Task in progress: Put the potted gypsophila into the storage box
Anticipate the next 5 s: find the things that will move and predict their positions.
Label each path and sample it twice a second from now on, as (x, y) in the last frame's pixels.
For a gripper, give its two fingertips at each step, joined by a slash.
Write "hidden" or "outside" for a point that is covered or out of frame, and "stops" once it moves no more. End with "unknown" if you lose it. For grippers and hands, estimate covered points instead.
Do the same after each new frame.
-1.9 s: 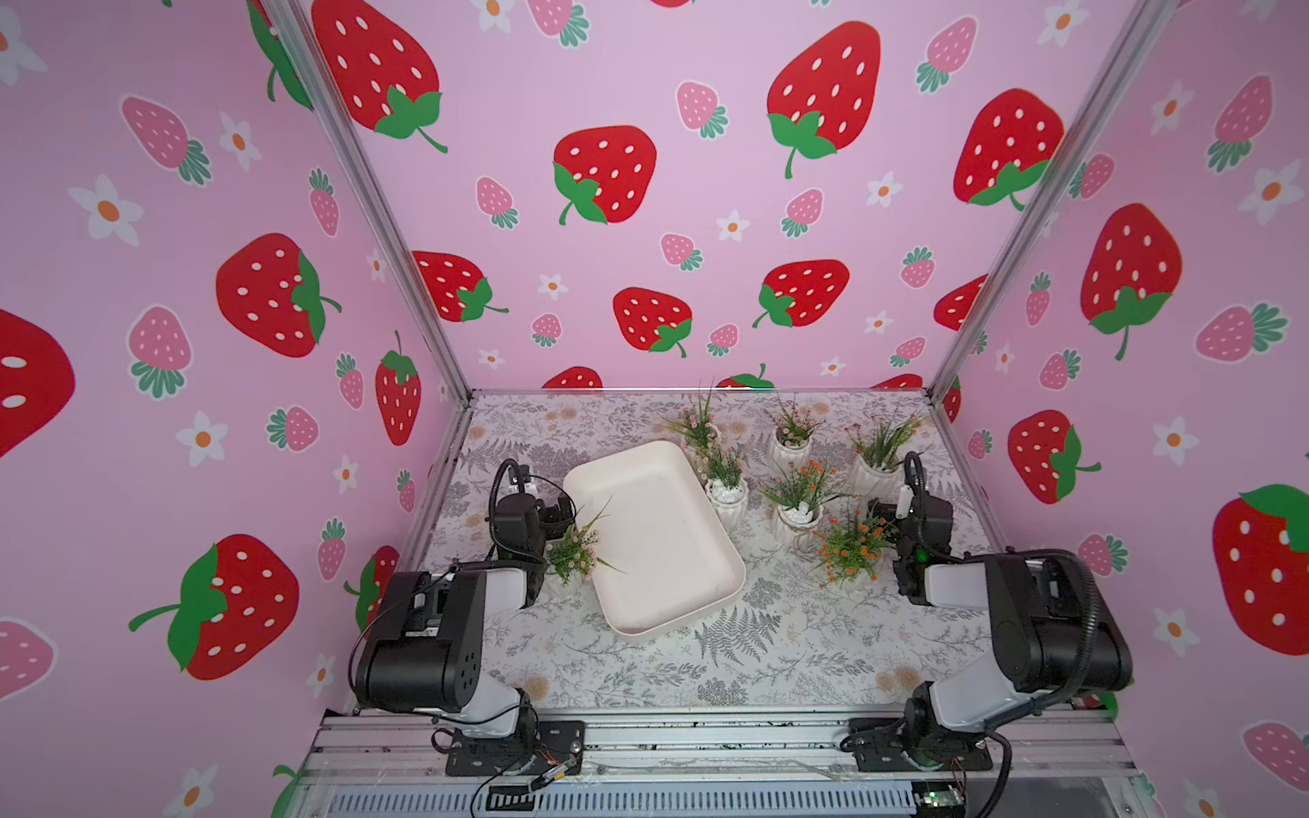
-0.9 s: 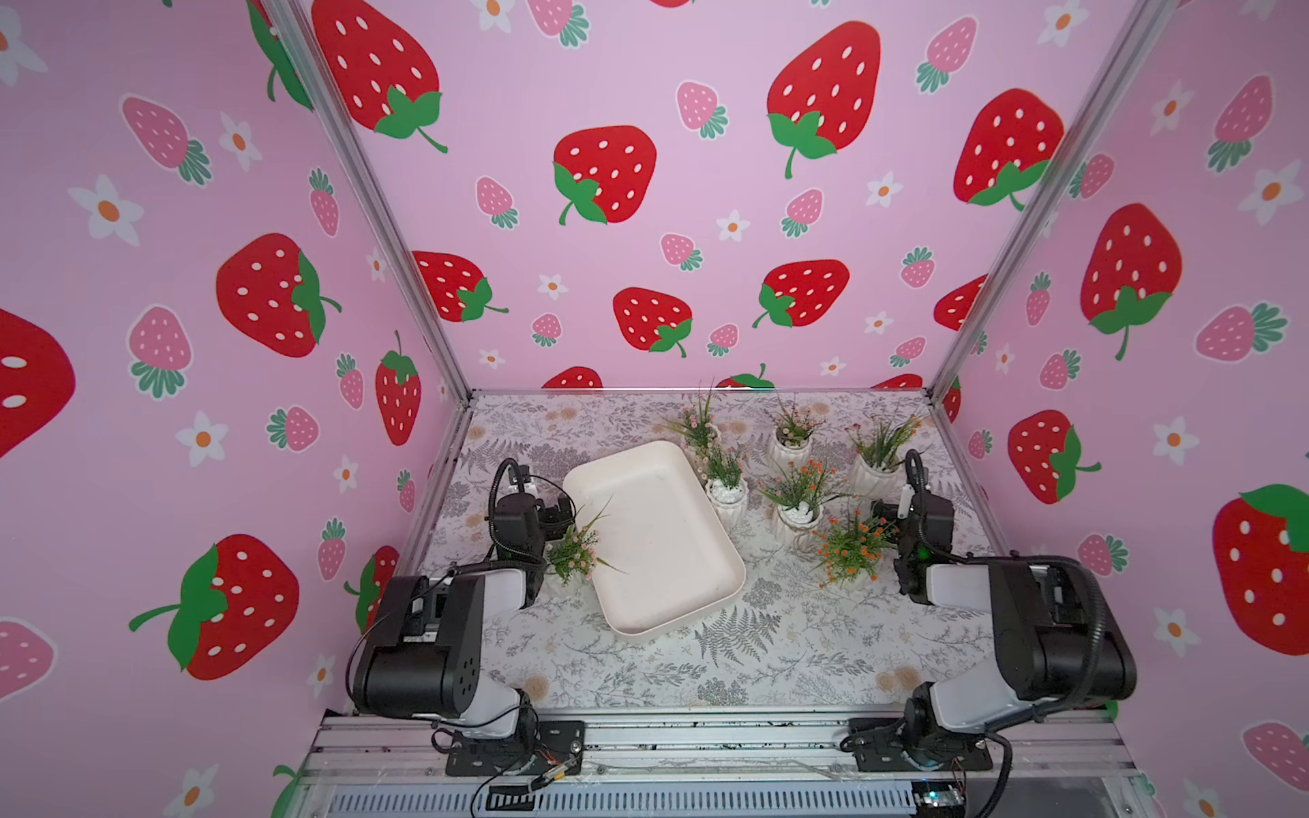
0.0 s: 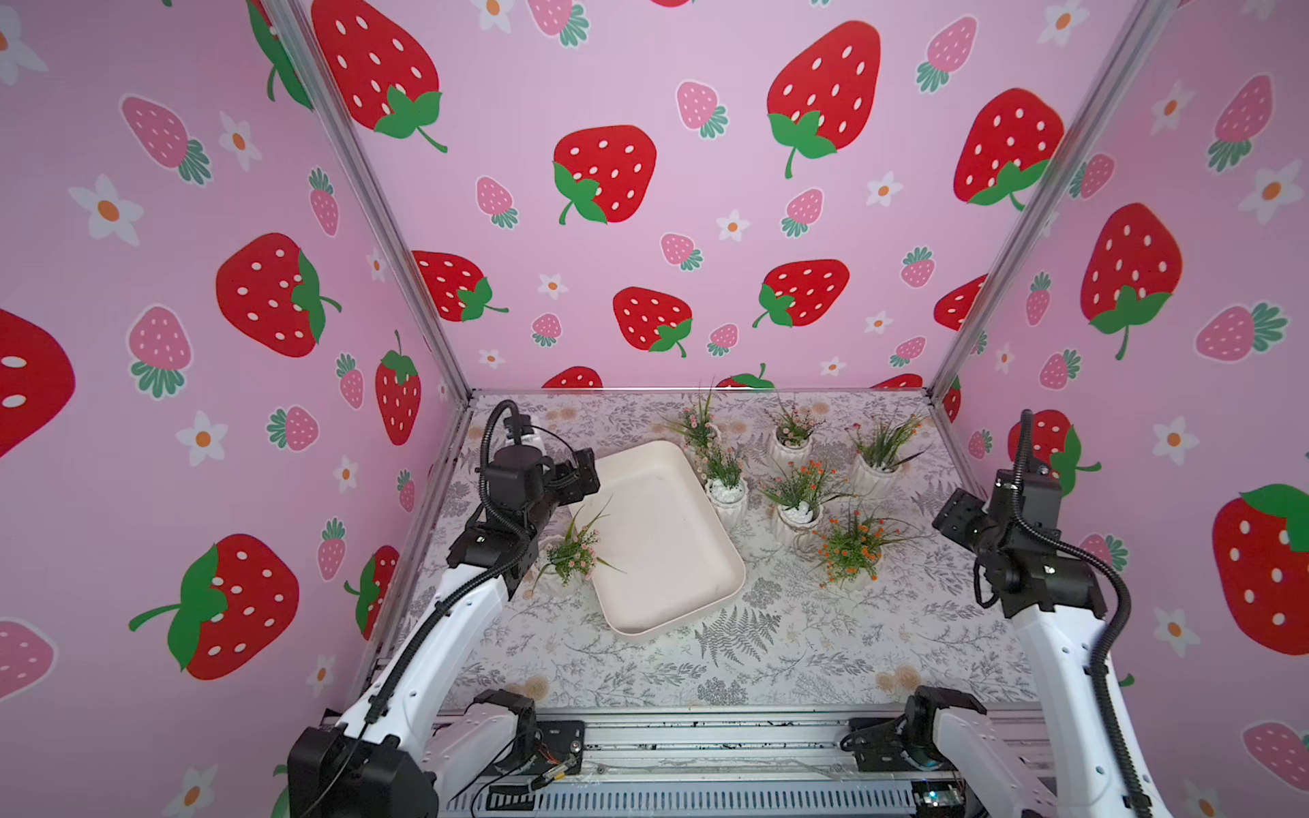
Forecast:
potted plant with orange flowers: (849, 544) (849, 544) (849, 544) (849, 544) (849, 544) (853, 548) (865, 543) (865, 521) (819, 494) (745, 471) (678, 462)
robot's left gripper: (542, 465)/(590, 452) (650, 485)/(675, 483) (676, 487)/(693, 485) (690, 490)/(706, 485) (689, 488)/(705, 484) (690, 490)/(706, 486) (690, 491)/(706, 486) (686, 482)/(702, 478) (661, 480)/(679, 475) (610, 489)/(628, 479) (580, 512)/(597, 500)
robot's right gripper: (951, 504)/(993, 528) (913, 562)/(937, 579) (890, 563)/(906, 576) (879, 557)/(892, 566) (877, 556)/(886, 562) (879, 558)/(883, 561) (894, 553)/(898, 555) (907, 524)/(911, 526) (833, 485)/(836, 485) (759, 452)/(763, 452) (689, 443)/(692, 442)

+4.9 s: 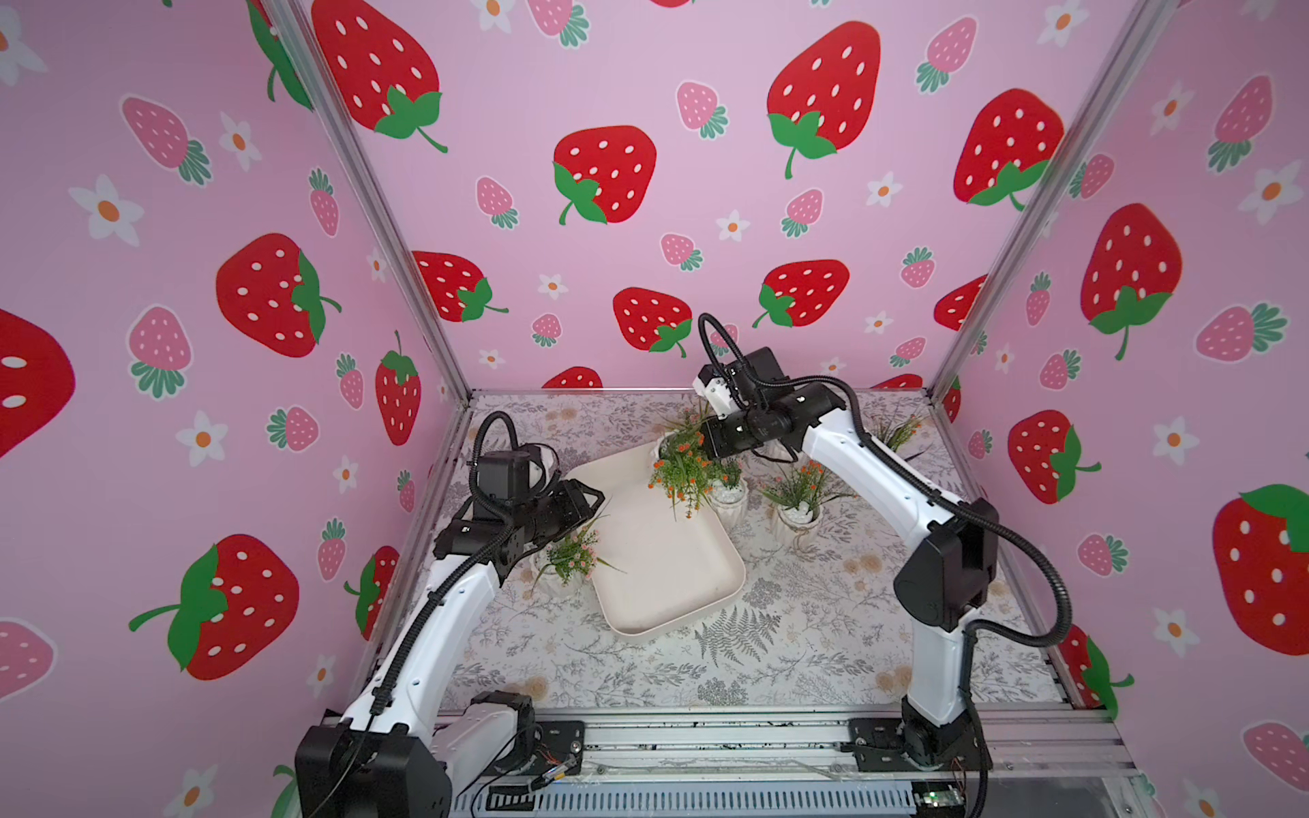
potted plant with orange flowers: (683, 464) (649, 468) (626, 486) (612, 492) (599, 491) stops
robot's left gripper: (585, 509)/(602, 496) (547, 529)/(566, 514) (521, 533)/(542, 517) (523, 538)/(543, 520) (510, 546)/(530, 526) (507, 556)/(520, 538) (526, 573)/(540, 559) (527, 578)/(539, 567) (533, 573)/(538, 569) stops
robot's right gripper: (695, 444)/(698, 443) (658, 444)/(661, 444) (635, 474)/(638, 473) (628, 480)/(633, 479) (616, 470)/(629, 467) (682, 459)/(698, 453) (712, 488)/(726, 480) (719, 490)/(732, 483) stops

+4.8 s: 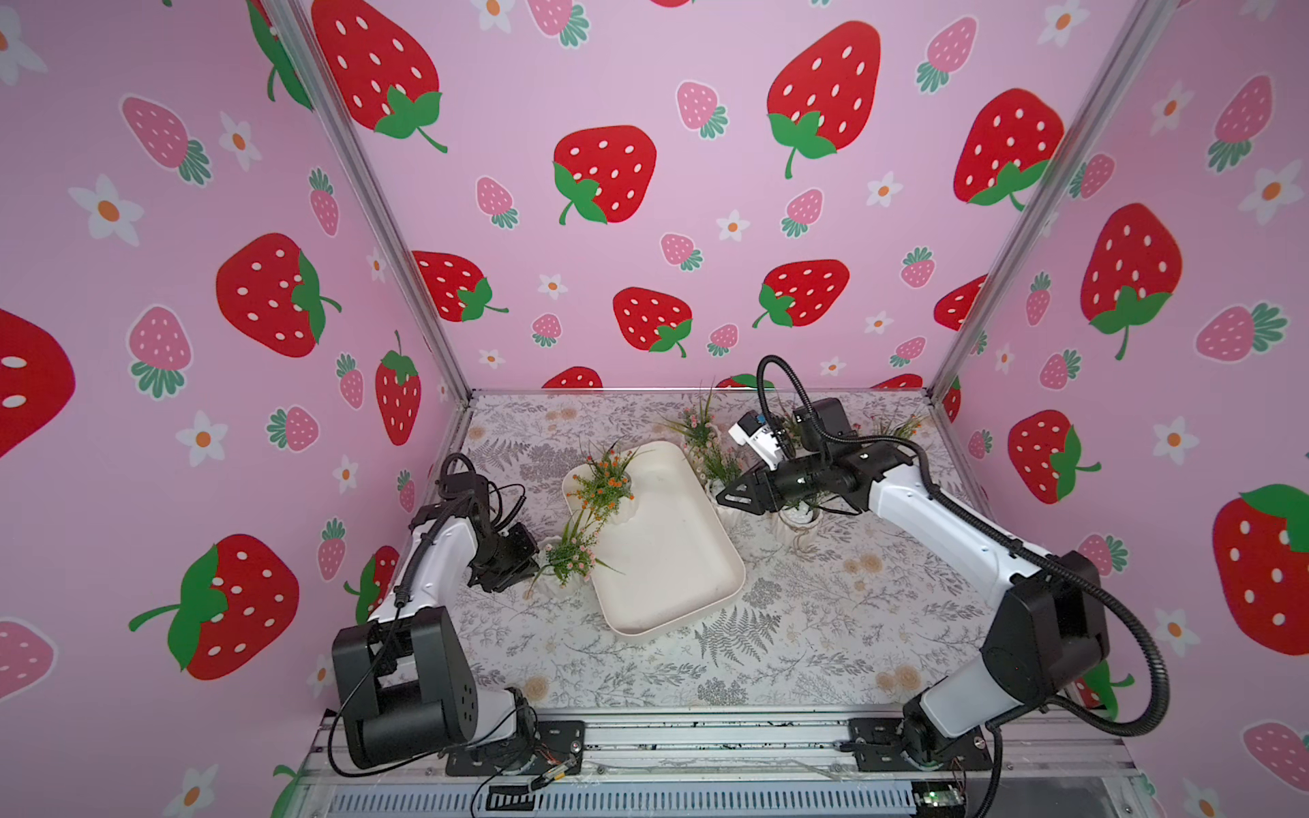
potted plant with pink flowers: (560, 554) (569, 543) (584, 523) (631, 515) (663, 499) (670, 483) (667, 472) stops
robot's left gripper: (535, 572)/(538, 569) (529, 555)/(533, 552) (541, 525)/(545, 522) (603, 515)/(607, 513) (638, 497)/(641, 496) (645, 483)/(648, 482) (638, 470)/(642, 469) (635, 465)/(638, 464) stops
robot's right gripper: (719, 499)/(729, 491) (721, 496)/(731, 489) (724, 493)/(734, 485) (726, 492)/(736, 484) (744, 480)/(755, 475) stops

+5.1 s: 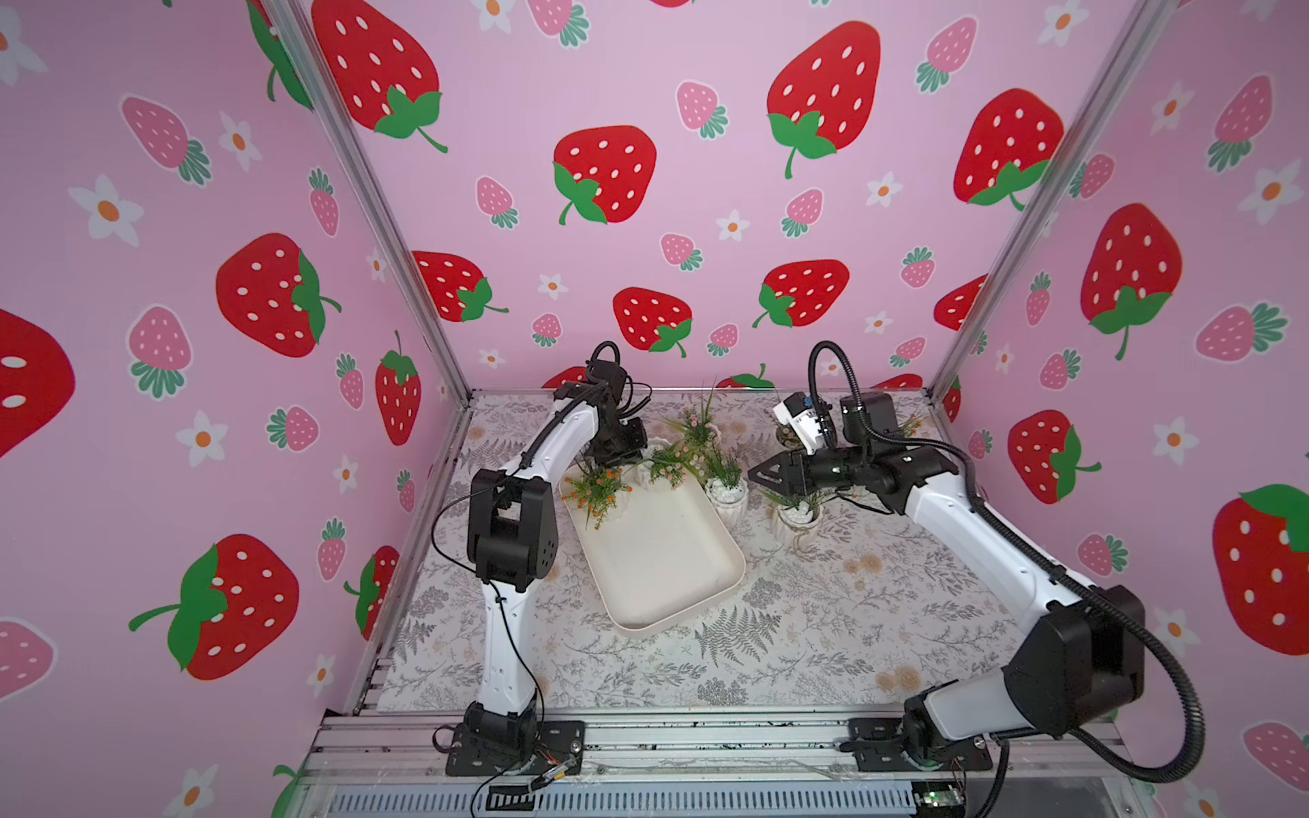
potted plant with red flowers: (798, 501) (798, 501) (798, 501) (798, 501) (798, 501) (798, 501) (799, 502) (805, 508) (814, 496) (781, 489) (737, 484)
robot's left gripper: (639, 460)/(643, 458) (634, 452)/(651, 445) (610, 429)/(630, 423) (619, 473)/(638, 474) (648, 498)/(664, 501) (646, 500)/(663, 503) (634, 501)/(652, 503) (630, 502)/(649, 504) (632, 499)/(650, 501) (628, 483)/(645, 484) (617, 478)/(633, 477)
robot's right gripper: (750, 474)/(762, 470) (752, 473)/(764, 468) (781, 474)/(799, 473) (849, 506)/(869, 515) (833, 519)/(850, 528) (813, 512)/(825, 517) (814, 512)/(821, 515) (824, 515)/(828, 516) (836, 501)/(840, 502) (809, 481)/(813, 481) (757, 482)/(760, 481)

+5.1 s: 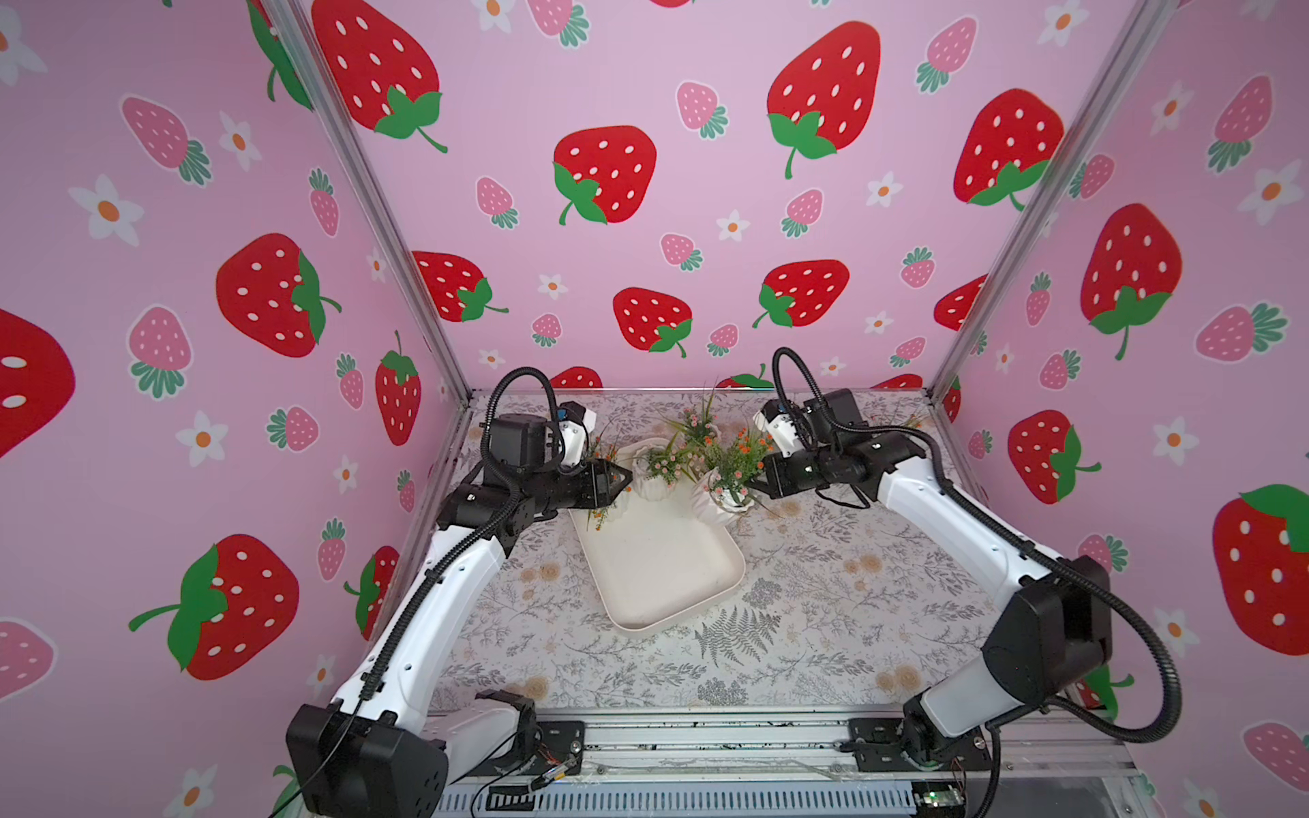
potted plant with red flowers: (728, 483) (677, 495) (652, 499) (634, 508) (622, 513) (613, 519) stops
robot's left gripper: (614, 477)/(631, 476) (608, 480)/(623, 479) (582, 485)/(598, 480) (575, 486)/(592, 480) (572, 485)/(589, 479) (572, 485)/(589, 478) (572, 484)/(589, 478) (573, 484)/(589, 477) (573, 481)/(589, 475) (590, 472)/(605, 467) (610, 478)/(624, 474)
robot's right gripper: (745, 482)/(748, 481) (694, 494)/(697, 492) (672, 493)/(675, 492) (653, 498)/(657, 496) (644, 501)/(647, 499) (624, 505)/(633, 502) (620, 507)/(629, 505) (620, 519)/(628, 517) (643, 525)/(656, 520) (742, 481)/(759, 478) (759, 485)/(776, 488)

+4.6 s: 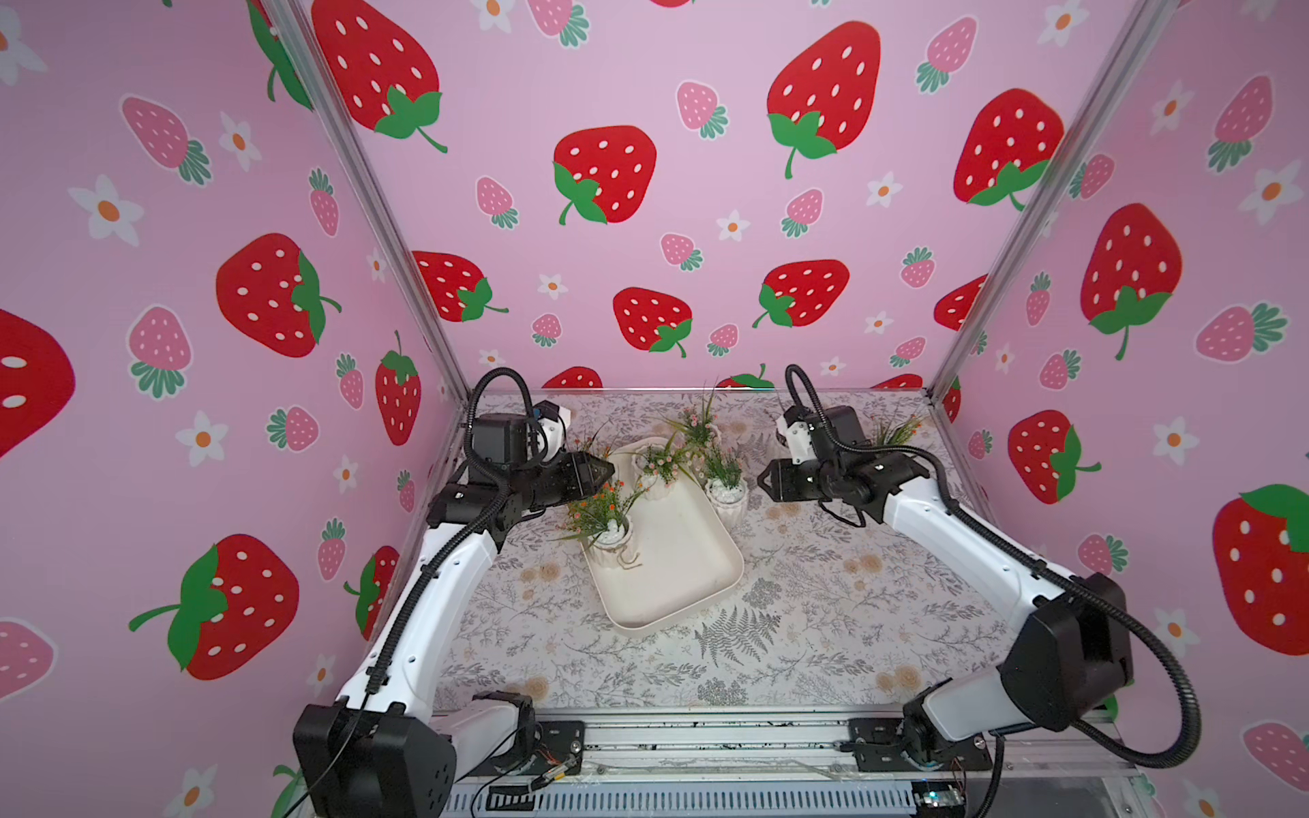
potted plant with white flowers: (726, 487) (726, 487) (726, 487) (726, 487) (732, 483) (740, 477) (749, 470) (745, 467) (723, 475) (689, 495) (679, 503)
robot's left gripper: (599, 473)/(613, 469) (610, 478)/(625, 474) (624, 489)/(640, 487) (632, 499)/(649, 498) (633, 500)/(651, 499) (634, 501)/(651, 500) (631, 500)/(649, 499) (629, 497)/(647, 497) stops
robot's right gripper: (758, 481)/(775, 480) (755, 487)/(772, 490) (743, 485)/(758, 488) (739, 491)/(751, 494) (747, 489)/(751, 490) (761, 490)/(765, 490) (769, 473)/(773, 474) (768, 467)/(772, 468) (743, 473)/(746, 473) (706, 494)/(710, 494) (697, 504)/(701, 503)

